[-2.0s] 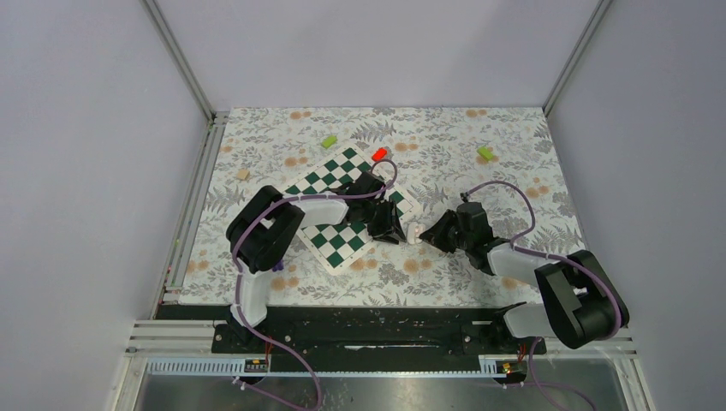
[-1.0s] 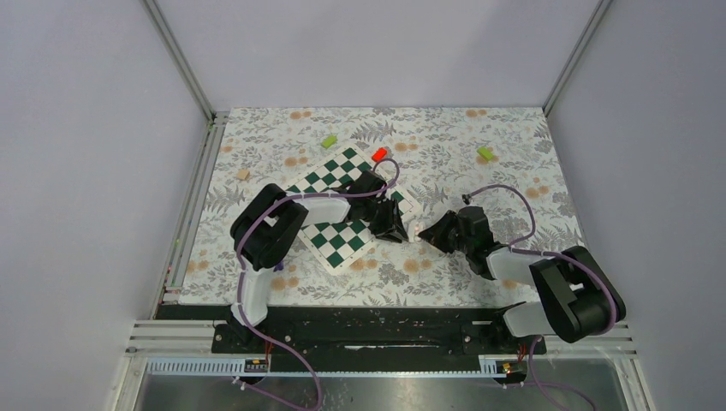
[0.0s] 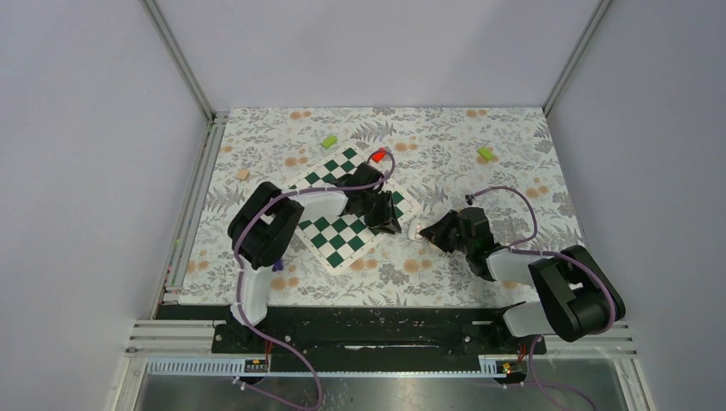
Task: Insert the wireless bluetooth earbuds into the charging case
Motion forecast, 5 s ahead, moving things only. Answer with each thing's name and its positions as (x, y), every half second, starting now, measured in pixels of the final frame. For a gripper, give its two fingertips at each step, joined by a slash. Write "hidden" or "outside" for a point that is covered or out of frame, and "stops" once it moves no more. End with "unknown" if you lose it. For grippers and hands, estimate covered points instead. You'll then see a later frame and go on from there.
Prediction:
robot's left gripper: (395, 232)/(401, 231) (397, 230)/(403, 229) (403, 232)/(408, 231) (405, 233)/(410, 232) (407, 234)/(411, 233) (407, 234)/(411, 233) (398, 229)/(403, 228) (401, 215)/(406, 214) stops
robot's right gripper: (422, 231)/(423, 231) (422, 231)/(422, 231) (421, 230)/(422, 230) (423, 228)/(423, 229) (421, 225)/(422, 226) (420, 222)/(423, 224) (422, 216)/(427, 220) (427, 230)/(436, 238) (423, 228)/(430, 235) (424, 225)/(429, 230) (422, 222)/(426, 226)

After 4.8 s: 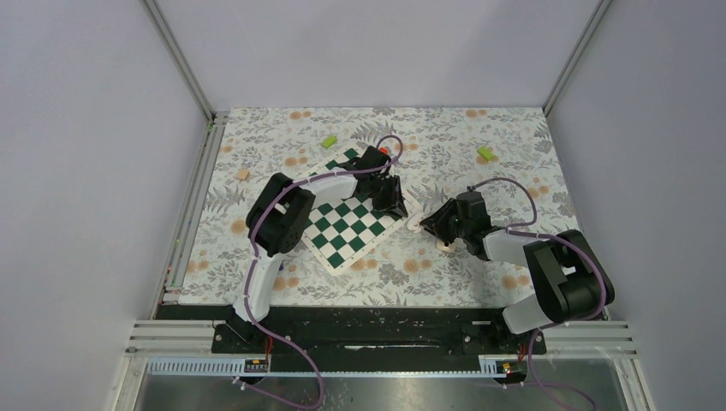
robot's left gripper: (402, 217)/(407, 215) (404, 221)/(409, 220) (400, 228)/(404, 227) (381, 211)/(399, 208) (394, 216)/(414, 211) (406, 217)/(423, 213) (415, 222)/(427, 219) (419, 221)/(425, 220) stops
robot's right gripper: (422, 222)/(426, 226) (422, 222)/(426, 227) (423, 221)/(423, 221) (426, 219)/(426, 219) (434, 217)/(434, 217) (431, 220)/(431, 220) (431, 221)/(431, 221) (431, 222)/(431, 222) (435, 212)/(447, 210) (432, 221)/(438, 222) (430, 217)/(434, 218)

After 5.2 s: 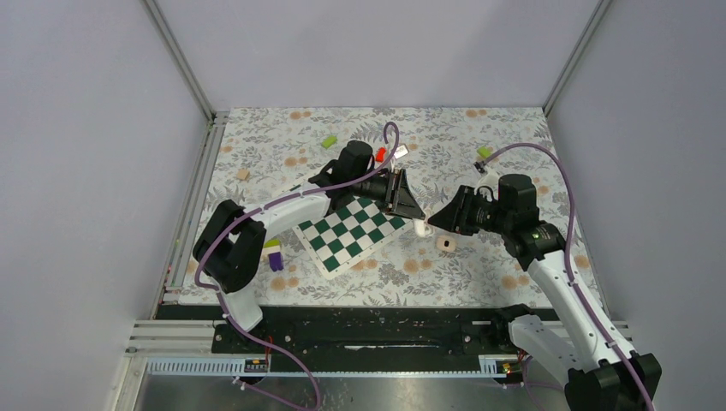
white earbud charging case: (422, 225) (422, 225) (423, 224) (422, 213) (414, 200) (403, 187) (406, 184) (409, 181) stops
white earbud: hidden hidden (429, 230) (434, 222) (436, 210) (434, 199) (432, 197) (431, 193) (427, 191) (421, 191) (421, 187)
robot's left gripper: (420, 217)/(424, 216) (421, 216)/(425, 215) (421, 216)/(425, 215) (421, 215)/(425, 214) (404, 180)/(408, 183) (398, 182)/(402, 191) (403, 177)/(406, 188) stops
robot's right gripper: (429, 219)/(433, 220) (427, 224)/(431, 224) (429, 224)/(429, 224) (434, 222)/(434, 222) (443, 204)/(443, 204) (438, 195)/(438, 195) (437, 187)/(437, 187) (437, 186)/(437, 186) (426, 193)/(426, 193) (422, 189)/(422, 189) (423, 183)/(423, 183)

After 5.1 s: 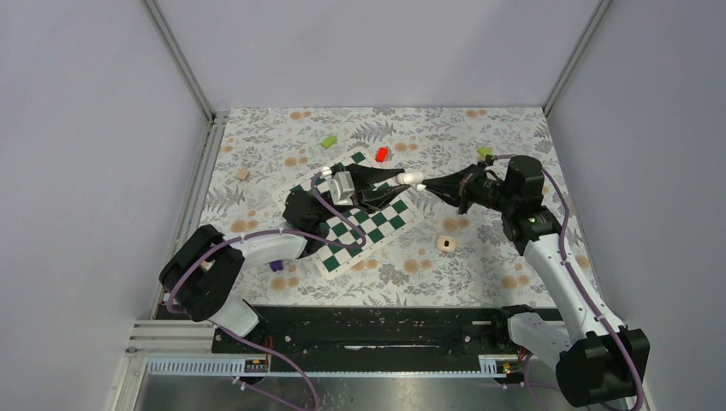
white earbud charging case: (410, 178) (410, 178) (411, 177) (412, 181) (413, 184) (412, 188) (412, 191) (408, 200) (404, 209) (400, 219) (396, 228)
white earbud: (421, 186) (422, 186) (423, 185) (422, 188) (421, 191) (421, 191) (422, 191) (432, 198) (444, 207) (455, 217) (467, 226)
robot's left gripper: (406, 173)/(410, 184) (405, 172)/(409, 183) (407, 177)/(410, 187) (408, 181)/(411, 190) (409, 185)/(412, 194) (408, 189)/(411, 198) (407, 192)/(410, 201) (409, 196)/(411, 204) (408, 198)/(410, 207) (407, 202)/(409, 210) (391, 227)/(393, 234)
robot's right gripper: (423, 182)/(423, 182) (425, 177)/(425, 177) (425, 181)/(425, 181) (425, 186)/(425, 186) (423, 186)/(423, 186) (422, 179)/(422, 179) (423, 183)/(423, 183) (428, 188)/(428, 188) (432, 193)/(432, 193) (451, 211)/(451, 211) (471, 221)/(471, 221)

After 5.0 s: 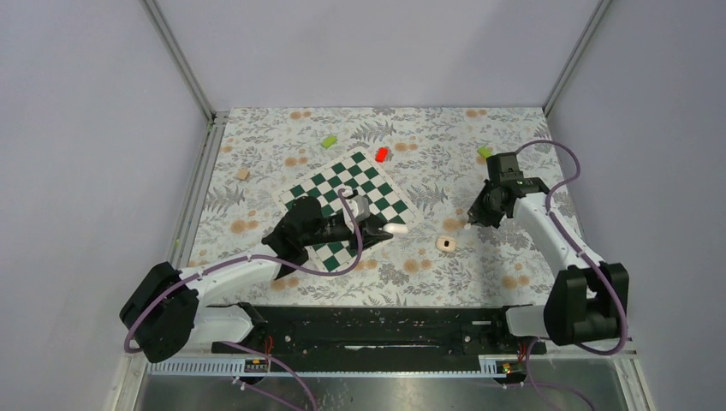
white earbud charging case: (396, 228) (394, 234) (397, 232) (402, 228) hidden hidden (381, 253) stops
white earbud: (467, 226) (468, 237) (465, 231) (462, 222) (462, 222) (463, 221) (463, 222) (465, 225) (465, 234) (469, 244) (472, 248)
robot's left gripper: (391, 227)/(393, 235) (389, 232)/(391, 239) (391, 233)/(393, 240) (398, 223)/(401, 229) (379, 239)/(385, 242) (377, 240)/(383, 243) (376, 243)/(382, 246) (367, 235)/(391, 245) (349, 231)/(374, 233) (349, 230)/(374, 230) (326, 222)/(349, 215)
robot's right gripper: (472, 221)/(472, 221) (472, 232)/(474, 233) (470, 234)/(470, 234) (464, 210)/(464, 210) (466, 215)/(467, 215) (466, 217)/(467, 217) (466, 217)/(466, 217) (466, 220)/(467, 220) (468, 235)/(468, 235) (464, 230)/(474, 236) (395, 235)/(415, 236)

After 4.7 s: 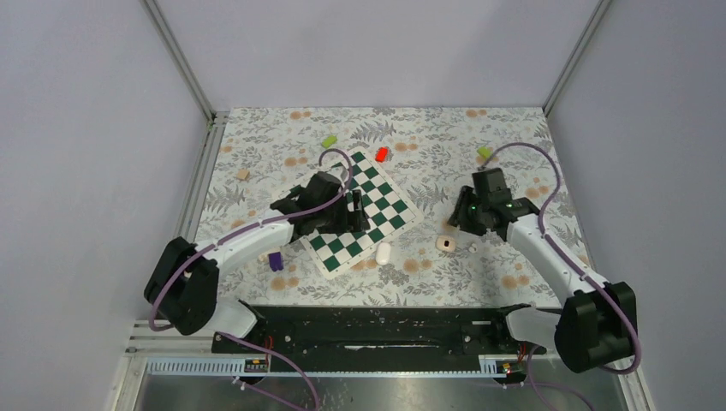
white earbud charging case: (383, 254) (383, 254) (382, 254) (371, 256) (349, 269) (347, 274) hidden hidden hidden hidden hidden
robot's left gripper: (344, 228)/(368, 226) (323, 221)/(346, 213) (323, 224)/(346, 215) (341, 236)/(360, 230) (365, 244)/(377, 240) (326, 209)/(342, 199) (283, 216)/(305, 196) (277, 228)/(299, 207) (307, 257)/(327, 237) (339, 271)/(357, 255) (355, 262)/(365, 252)
robot's right gripper: (448, 223)/(460, 227) (383, 242)/(405, 243) (376, 251)/(394, 251) (380, 251)/(391, 252) (384, 231)/(390, 233) (366, 257)/(382, 253) (350, 275)/(369, 264) (347, 276)/(360, 268) (356, 277)/(368, 270) (368, 269)/(380, 267) (363, 265)/(375, 263)

